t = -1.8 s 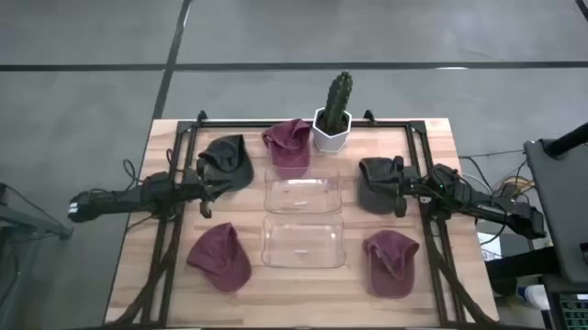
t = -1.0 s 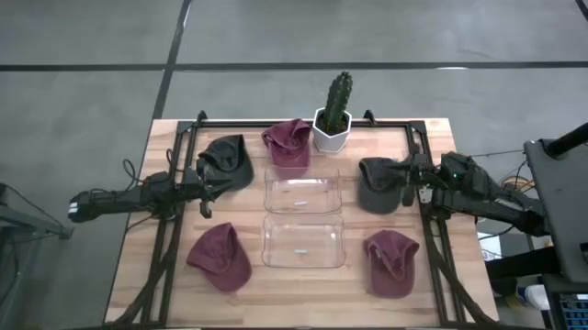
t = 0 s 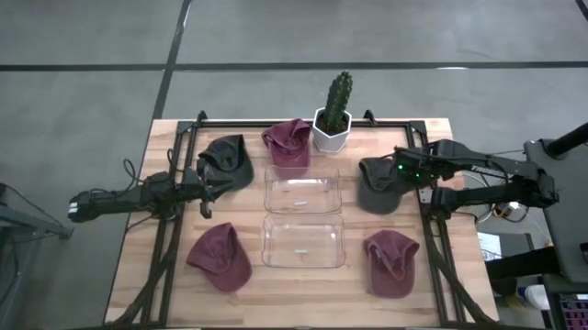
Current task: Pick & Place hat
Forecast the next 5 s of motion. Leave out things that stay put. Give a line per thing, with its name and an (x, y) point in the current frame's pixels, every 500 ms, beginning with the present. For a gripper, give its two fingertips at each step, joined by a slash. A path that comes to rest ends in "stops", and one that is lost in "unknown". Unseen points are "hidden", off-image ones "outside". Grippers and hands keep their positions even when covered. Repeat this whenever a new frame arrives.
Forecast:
dark gray baseball cap: (380, 185) (380, 185) (380, 185) (380, 185) (381, 185) (380, 183) (379, 181) (376, 159) (359, 148) (326, 176) (298, 199)
robot's left gripper: (233, 182)/(233, 186) (233, 182)/(233, 186) (233, 182)/(233, 186) (233, 183)/(234, 187) (233, 183)/(234, 187) (233, 183)/(234, 187) (233, 183)/(234, 187) (232, 181)/(232, 183) (229, 176)/(228, 178) (226, 173)/(225, 176) (221, 166)/(220, 168)
robot's right gripper: (408, 186)/(416, 184) (408, 187)/(422, 188) (395, 186)/(408, 188) (392, 188)/(405, 191) (387, 193)/(399, 197) (389, 185)/(396, 189) (393, 184)/(394, 184) (389, 156)/(389, 156) (377, 136)/(377, 136) (339, 178)/(339, 178) (315, 186)/(315, 186)

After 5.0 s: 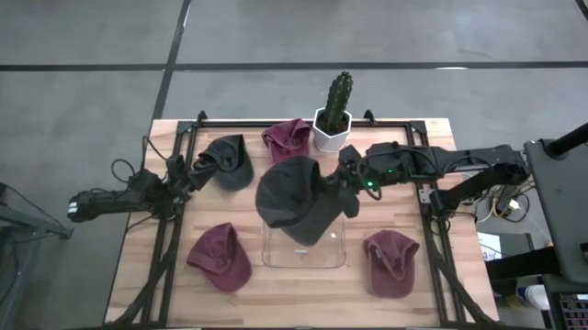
dark gray baseball cap: (298, 199) (297, 200) (304, 227) (308, 244) stops
robot's right gripper: (315, 186)/(315, 186) (313, 187)/(313, 186) (315, 213)/(315, 213) (310, 229)/(310, 229) (308, 229)/(308, 229) (307, 228)/(307, 228) (305, 231)/(305, 231) (309, 234)/(308, 228) (309, 234)/(308, 225) (316, 229)/(315, 220) (352, 244)/(353, 233)

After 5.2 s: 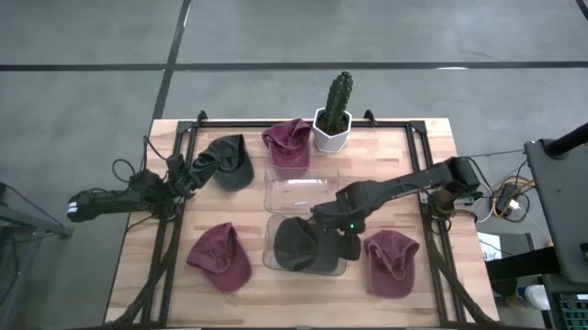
robot's left gripper: (222, 164)/(221, 166) (222, 164)/(221, 166) (222, 164)/(221, 166) (222, 165)/(221, 167) (230, 196)/(228, 197) (248, 226)/(248, 228) (270, 240)/(272, 243) (275, 249)/(277, 252) (272, 245)/(275, 247) (271, 237)/(274, 239) (273, 230)/(276, 232)
robot's right gripper: (350, 246)/(352, 235) (343, 246)/(347, 235) (341, 236)/(345, 226) (342, 233)/(347, 223) (339, 213)/(344, 203) (354, 192)/(358, 181) (363, 194)/(363, 183) (363, 201)/(362, 189) stops

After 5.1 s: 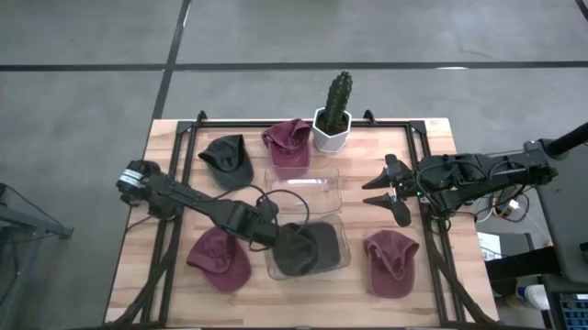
robot's left gripper: (274, 228)/(277, 230) (275, 220)/(278, 222) (276, 217)/(279, 219) (264, 193)/(268, 195) (219, 159)/(223, 159) (206, 162)/(209, 161) (210, 165)/(213, 163) (208, 164)/(214, 162) (207, 167)/(218, 162) (210, 169)/(221, 163) (217, 172)/(225, 168)

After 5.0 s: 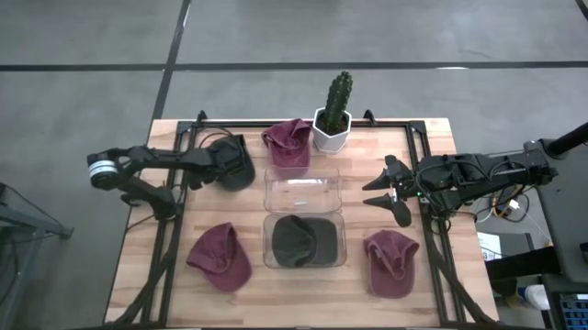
dark gray baseball cap: (230, 162) (231, 163) (230, 144) (260, 144) (283, 153) (293, 154) stops
robot's left gripper: (217, 172)/(225, 168) (222, 170)/(222, 170) (216, 142)/(216, 142) (241, 139)/(241, 139) (276, 157)/(276, 157) stops
robot's right gripper: (364, 202)/(363, 191) (364, 202)/(363, 191) (364, 202)/(363, 191) (352, 197)/(351, 186) (341, 190)/(341, 178) (334, 179)/(336, 167) (327, 178)/(330, 166) (327, 169)/(331, 159) (325, 166)/(330, 157) (318, 163)/(324, 154) (315, 160)/(321, 152)

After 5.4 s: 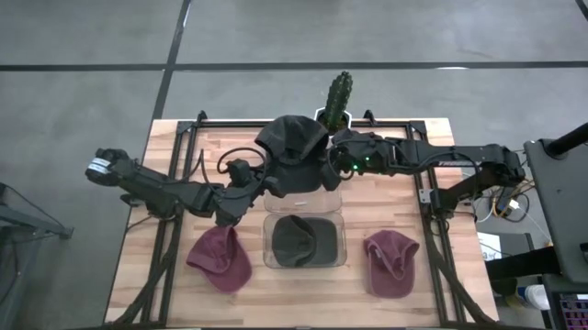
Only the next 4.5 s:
dark gray baseball cap: (293, 153) (299, 154) (303, 165) (305, 185) (306, 208) (307, 230) (304, 239) stops
robot's left gripper: (276, 158)/(276, 158) (277, 160)/(279, 160) (290, 184)/(292, 187) (276, 203)/(277, 206) (247, 198)/(248, 200) (233, 181)/(234, 183) (236, 188)/(237, 191) (236, 182)/(237, 185) (237, 185)/(238, 188) (238, 187)/(238, 189)
robot's right gripper: (314, 158)/(318, 153) (320, 155)/(320, 155) (331, 162)/(331, 162) (329, 166)/(329, 166) (331, 192)/(331, 192) (321, 215)/(321, 215) (310, 220)/(310, 220) (307, 219)/(307, 219) (310, 222)/(310, 221) (310, 226)/(308, 220)

